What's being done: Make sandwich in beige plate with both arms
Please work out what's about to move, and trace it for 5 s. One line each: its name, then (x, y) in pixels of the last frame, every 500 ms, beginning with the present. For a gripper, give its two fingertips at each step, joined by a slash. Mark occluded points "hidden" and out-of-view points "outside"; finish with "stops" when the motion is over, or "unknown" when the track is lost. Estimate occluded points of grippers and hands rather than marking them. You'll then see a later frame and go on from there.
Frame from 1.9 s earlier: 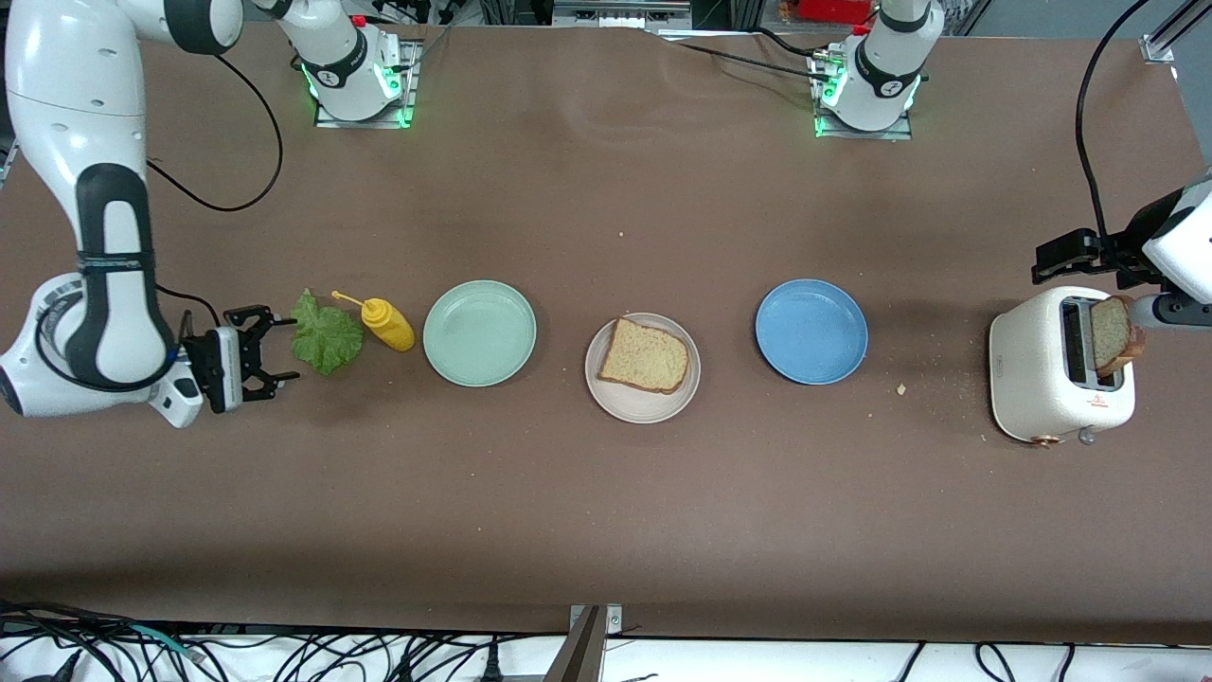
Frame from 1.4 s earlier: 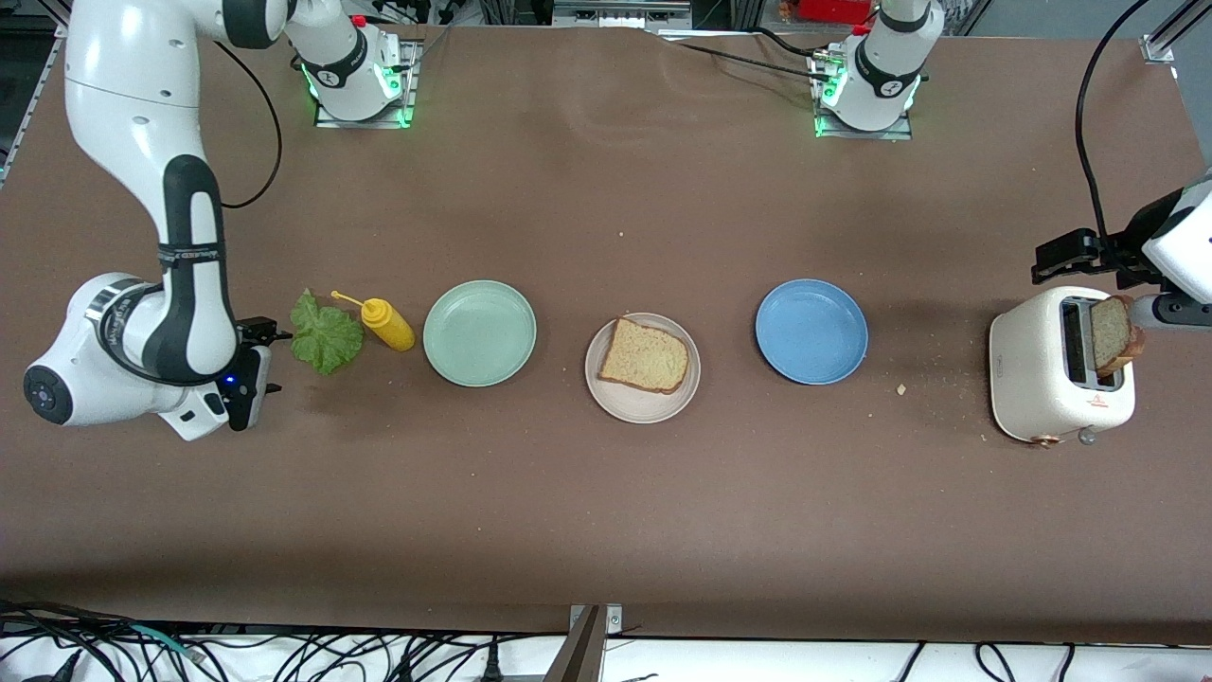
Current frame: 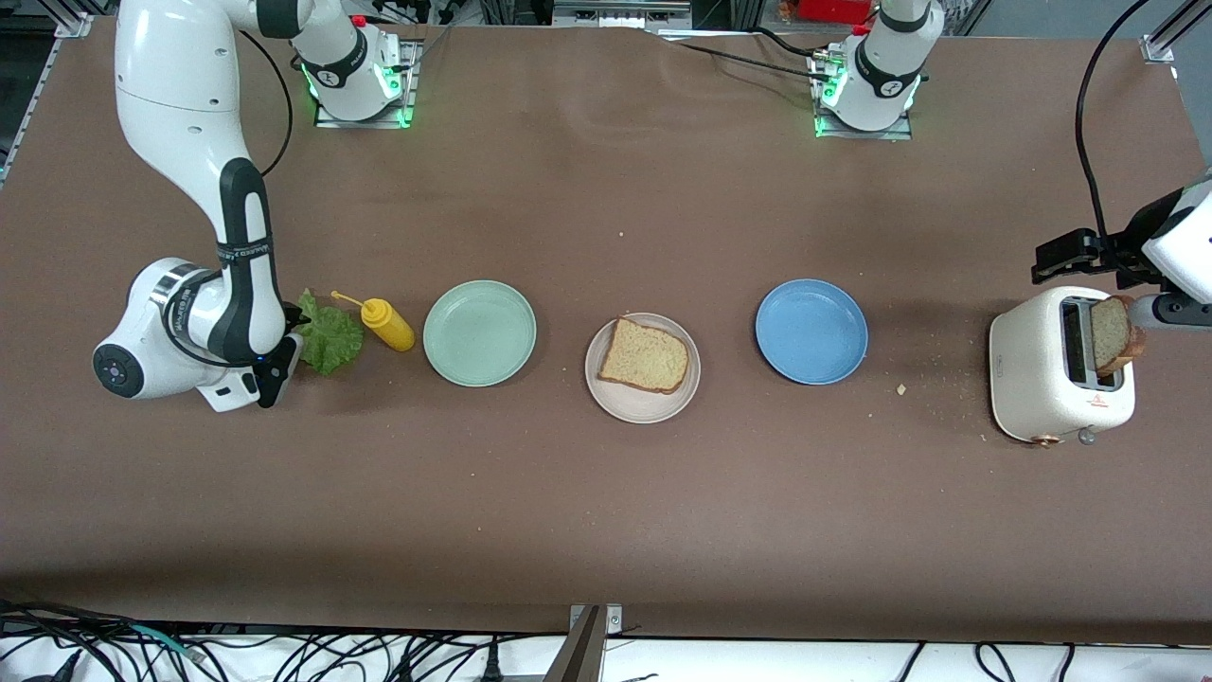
green lettuce leaf: (326, 335) (311, 343) (296, 350) (270, 346) (277, 320) (366, 318) (486, 329) (599, 340) (640, 354) (650, 367) (642, 371)
robot's right gripper: (290, 351)/(303, 320) (299, 335)/(302, 329) (281, 338)/(282, 337) (240, 336)/(241, 334) (234, 307)/(235, 305) (325, 290)/(326, 288) (460, 320)/(461, 318) (575, 322)/(576, 320) (631, 343)/(632, 341) (626, 362)/(633, 340) (566, 363)/(581, 310)

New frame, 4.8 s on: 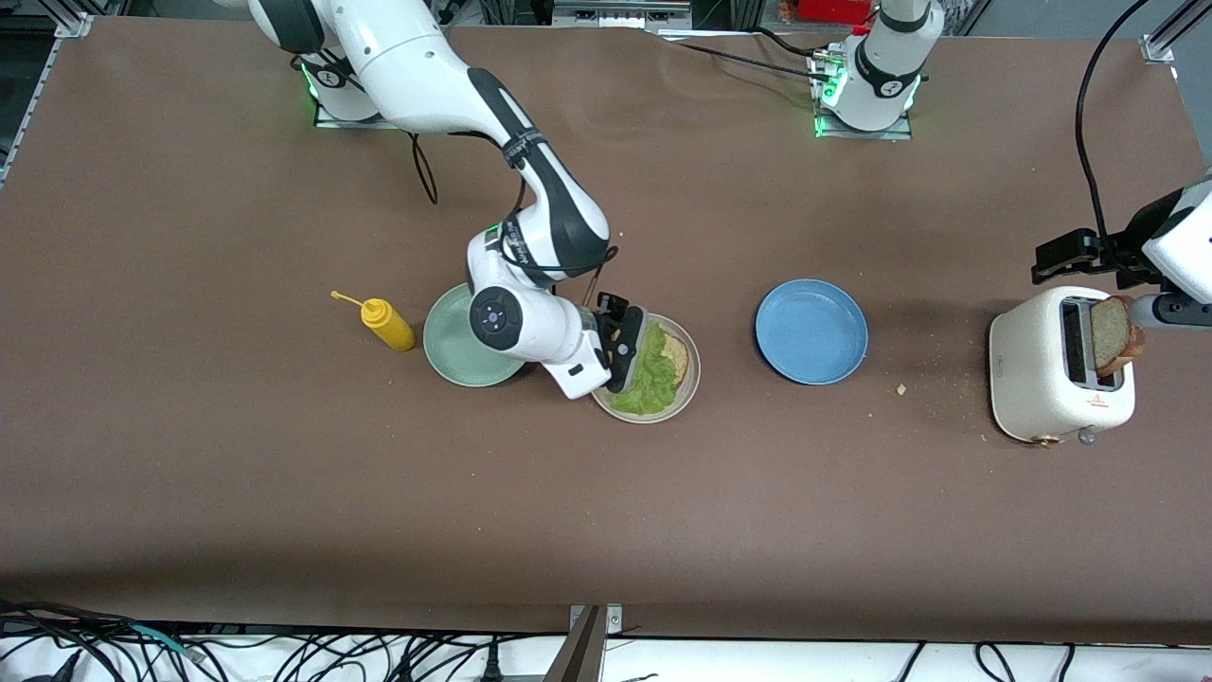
robot's left gripper: (1037, 275)/(1116, 280) (1039, 275)/(1117, 280) (1039, 275)/(1117, 280) (1045, 279)/(1124, 283) (1085, 300)/(1163, 303) (1114, 314)/(1191, 320) (1133, 329)/(1206, 335) (1122, 335)/(1191, 341) (1106, 336)/(1164, 339) (1123, 341)/(1137, 342) (1167, 337)/(1174, 338)
robot's right gripper: (616, 367)/(628, 325) (477, 345)/(497, 290) (323, 330)/(356, 276) (246, 325)/(288, 278) (255, 325)/(306, 285) (117, 307)/(178, 282) (38, 243)/(112, 226) (66, 229)/(145, 224) (70, 216)/(147, 211) (65, 226)/(141, 223) (66, 230)/(142, 227)

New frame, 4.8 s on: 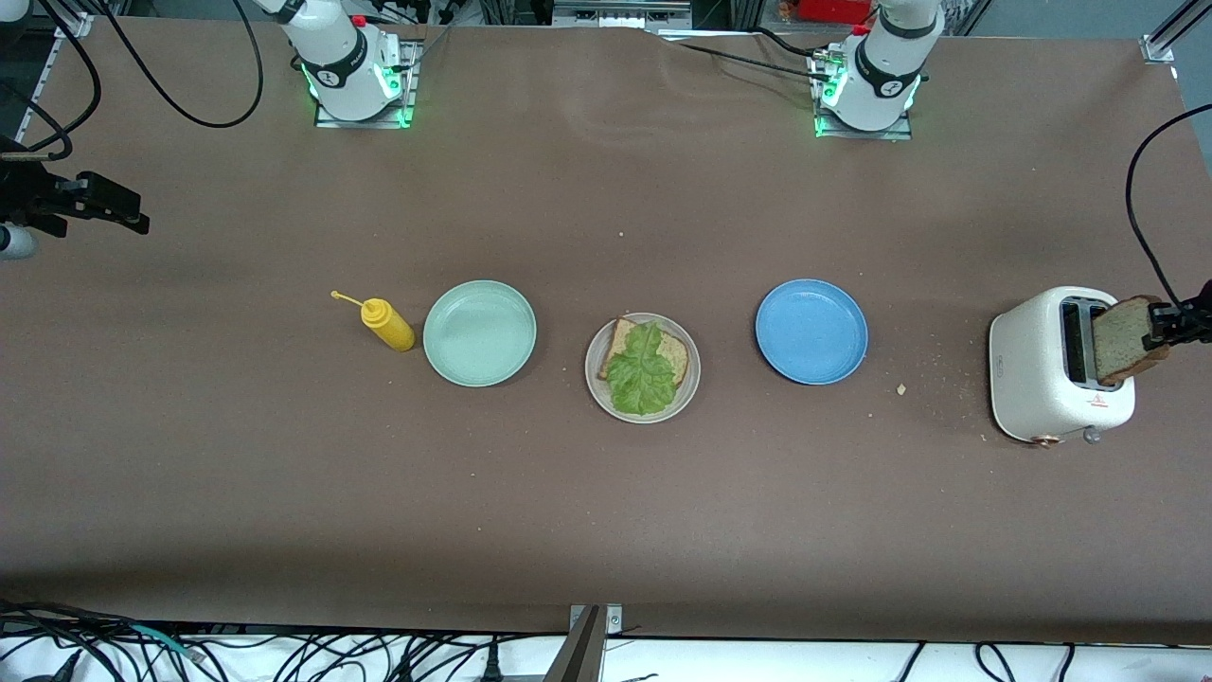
brown-crusted bread slice: (1129, 339) (1151, 323) (1000, 303) (835, 294) (742, 296) (684, 309) (652, 321) (629, 332) (627, 341) (631, 347) (636, 349)
robot's left gripper: (1149, 343)/(1156, 344) (1180, 323)/(1187, 324) (1026, 305)/(1031, 307) (831, 303)/(835, 305) (744, 306)/(748, 308) (696, 329)/(700, 330) (657, 338)/(661, 338) (639, 345)/(643, 344) (639, 354)/(643, 353) (643, 362)/(661, 361) (652, 373)/(689, 371)

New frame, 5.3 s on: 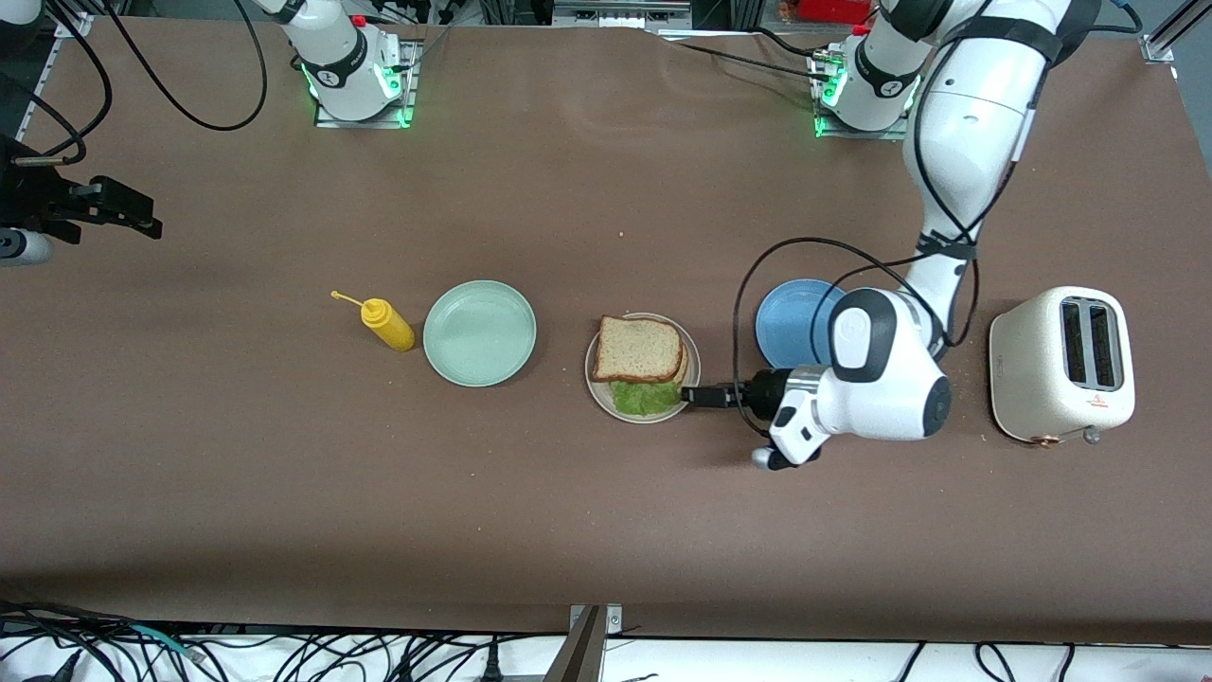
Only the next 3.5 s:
robot's left gripper: (681, 392)/(718, 388) (762, 399)/(806, 401) (873, 369)/(929, 373) (973, 334)/(1043, 335) (1012, 305)/(1089, 304) (1042, 267)/(1125, 264) (1055, 210)/(1139, 208) (1051, 199)/(1134, 197)
robot's right gripper: (80, 236)/(155, 231) (75, 238)/(151, 233) (58, 243)/(137, 239) stops

